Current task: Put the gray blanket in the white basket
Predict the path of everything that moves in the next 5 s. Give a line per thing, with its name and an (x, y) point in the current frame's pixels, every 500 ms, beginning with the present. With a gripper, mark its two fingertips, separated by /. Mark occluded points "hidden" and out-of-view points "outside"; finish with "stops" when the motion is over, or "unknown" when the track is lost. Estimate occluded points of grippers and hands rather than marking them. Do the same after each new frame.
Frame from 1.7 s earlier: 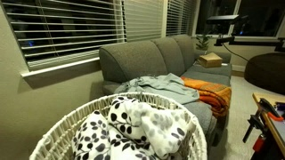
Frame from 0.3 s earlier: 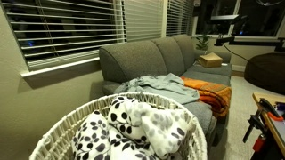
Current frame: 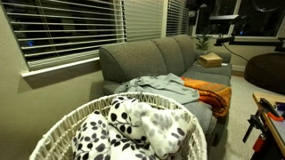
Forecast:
gripper: (203, 27)/(192, 26) (200, 37)/(187, 40) (200, 47)/(186, 52) (200, 55)/(185, 61) (200, 57)/(185, 63) (199, 61)/(185, 67) (198, 67)/(184, 73) (197, 74)/(183, 81) (195, 77)/(181, 83) (193, 78)/(179, 85) (190, 74)/(179, 82)

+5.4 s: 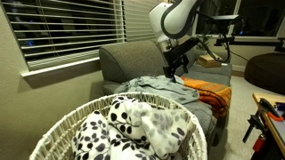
gripper: (186, 73)/(175, 82) (181, 73)/(171, 82) (178, 74)/(169, 83) (177, 75)/(169, 85) (176, 77)/(168, 87) (177, 78)/(169, 88) (176, 79)/(168, 88) (173, 79)/(166, 88) (171, 79)/(164, 89) (170, 81)/(164, 90) (171, 82)/(165, 92)

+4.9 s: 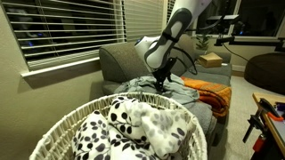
gripper: (170, 82)/(165, 92) (171, 83)/(167, 91) (170, 86)/(168, 89) (169, 87)/(168, 87) (165, 79)/(165, 79) (164, 74)/(164, 74) (161, 72)/(161, 72) (155, 72)/(154, 72) (152, 76)/(151, 77) (154, 81)/(154, 81) (150, 80)/(150, 80)

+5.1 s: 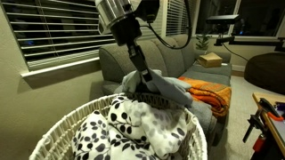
gray blanket: (157, 87) (156, 87) (155, 88) (155, 102) stops
gripper: (149, 80)/(149, 80) (142, 81)/(142, 81) (134, 80)/(135, 81) (130, 84)/(132, 86) (129, 75)/(133, 81) (138, 67)/(137, 75) (150, 65)/(146, 73) (154, 67)/(149, 76) (158, 67)/(154, 76) (161, 65)/(156, 73) (160, 65)/(155, 73)

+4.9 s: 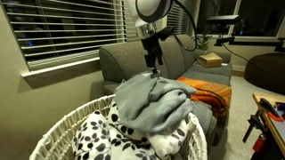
gripper: (161, 65)/(156, 73) (160, 65)/(155, 73) (160, 67)/(155, 75) (162, 70)/(157, 77) (161, 72)/(157, 78) (160, 75)/(159, 77) (158, 74)/(158, 74) (147, 76)/(147, 76) (138, 83)/(138, 83) (132, 88)/(132, 88) (127, 95)/(127, 95)

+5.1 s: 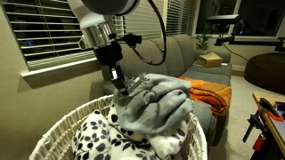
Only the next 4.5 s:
gripper: (126, 96)/(126, 96) (120, 106)/(120, 106) (117, 108)/(119, 113) (124, 96)/(127, 107) (136, 90)/(138, 101) (149, 85)/(152, 96) (157, 76)/(160, 86) (164, 73)/(165, 82) (164, 74)/(165, 83) (166, 76)/(167, 85)

